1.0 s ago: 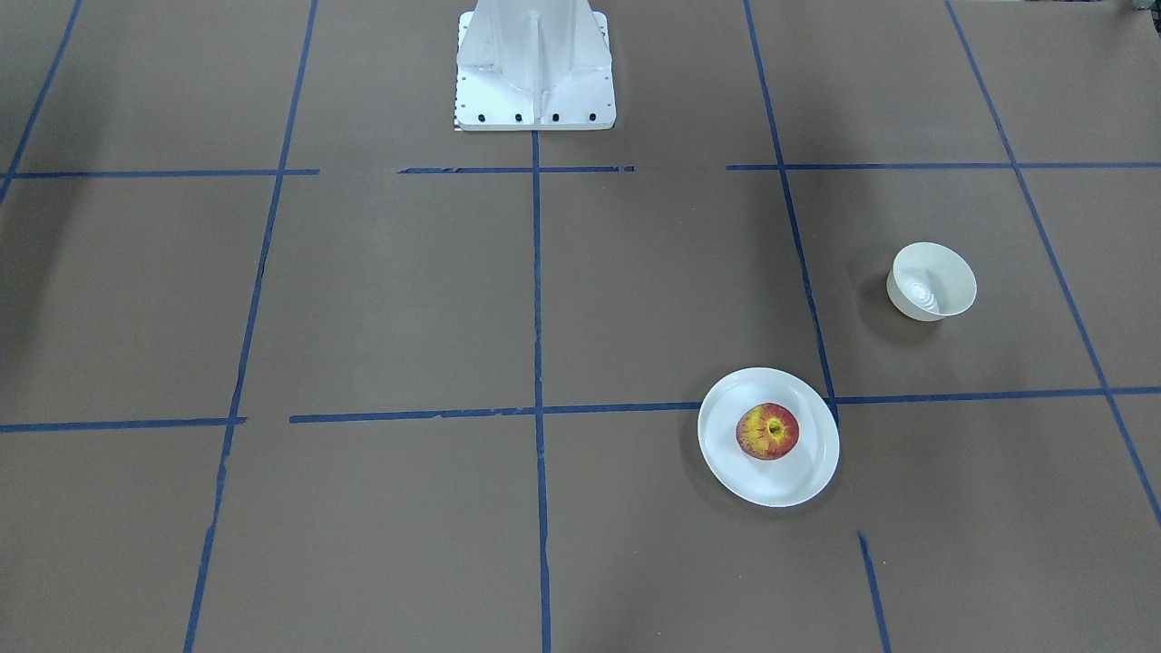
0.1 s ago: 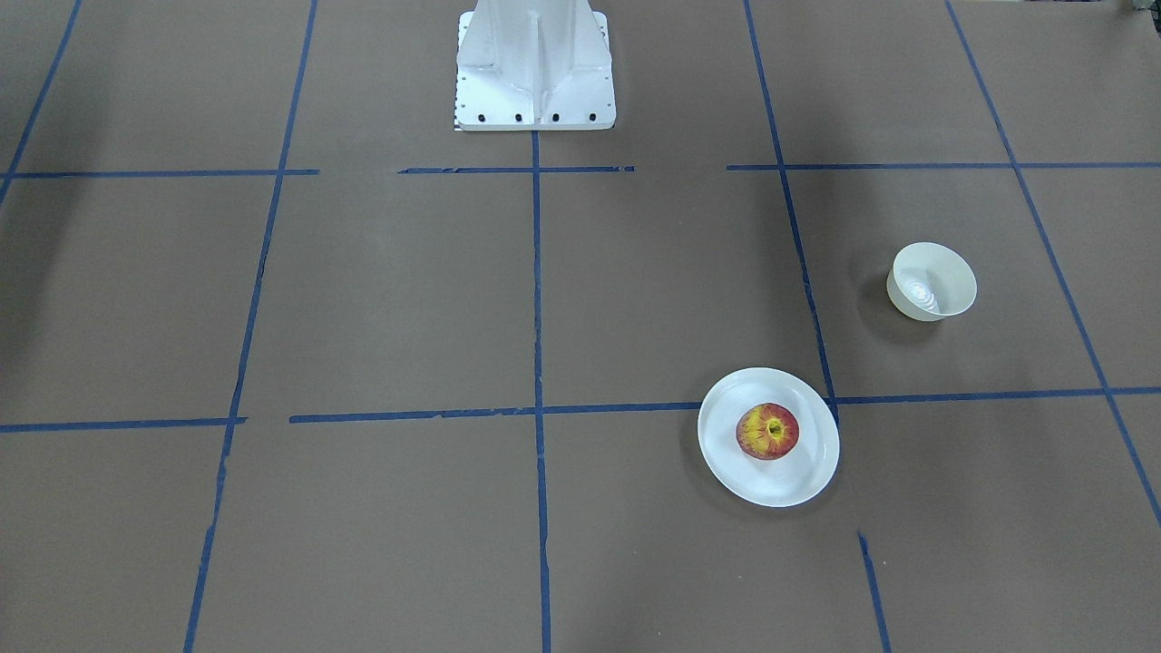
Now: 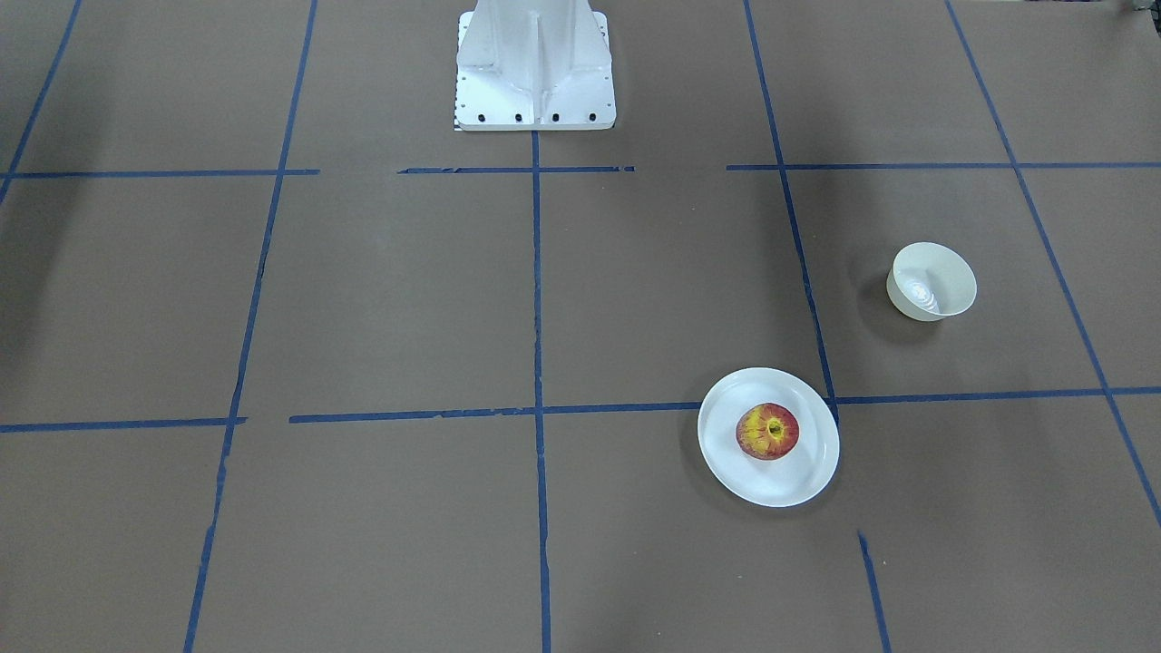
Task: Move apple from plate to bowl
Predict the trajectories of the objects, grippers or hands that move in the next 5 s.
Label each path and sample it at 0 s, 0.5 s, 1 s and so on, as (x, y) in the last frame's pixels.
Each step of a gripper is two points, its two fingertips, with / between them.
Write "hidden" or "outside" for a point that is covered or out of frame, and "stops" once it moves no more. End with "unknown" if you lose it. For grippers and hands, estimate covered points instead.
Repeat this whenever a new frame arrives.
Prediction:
red and yellow apple: (767, 432) (767, 432) (767, 432) (767, 432) (767, 432) (767, 432) (775, 433) (802, 439) (881, 389) (993, 291) (1043, 242)
robot's left gripper: outside outside/(1152, 265) (1039, 359)/(962, 355) (885, 415)/(816, 421) (823, 425)/(758, 436) (803, 426)/(741, 437) (790, 423)/(731, 432) (803, 437)/(757, 445) (896, 387)/(845, 389) (1035, 277)/(978, 277) (1055, 242)/(1006, 243)

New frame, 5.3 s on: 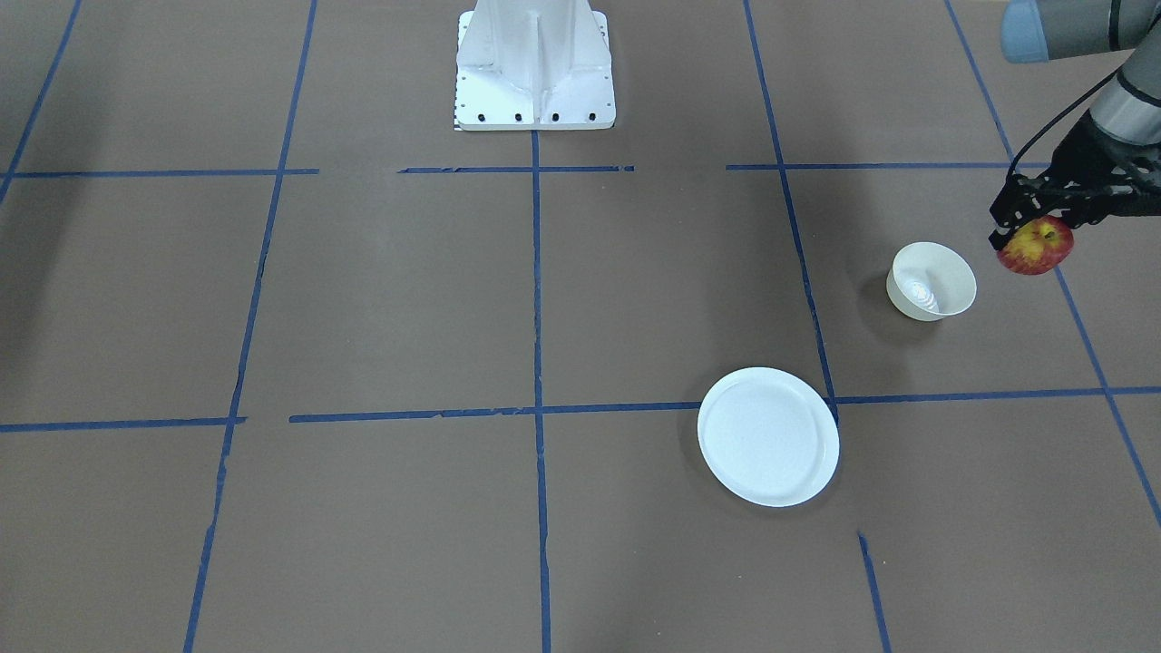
red and yellow apple: (1034, 243) (968, 262) (937, 272) (925, 272) (929, 281) (934, 289) stops
robot's left gripper: (1019, 256)/(974, 258) (964, 263)/(924, 265) (947, 274)/(907, 276) (959, 274)/(905, 277) (965, 271)/(909, 272) (1095, 275)/(1027, 270) outside outside stops

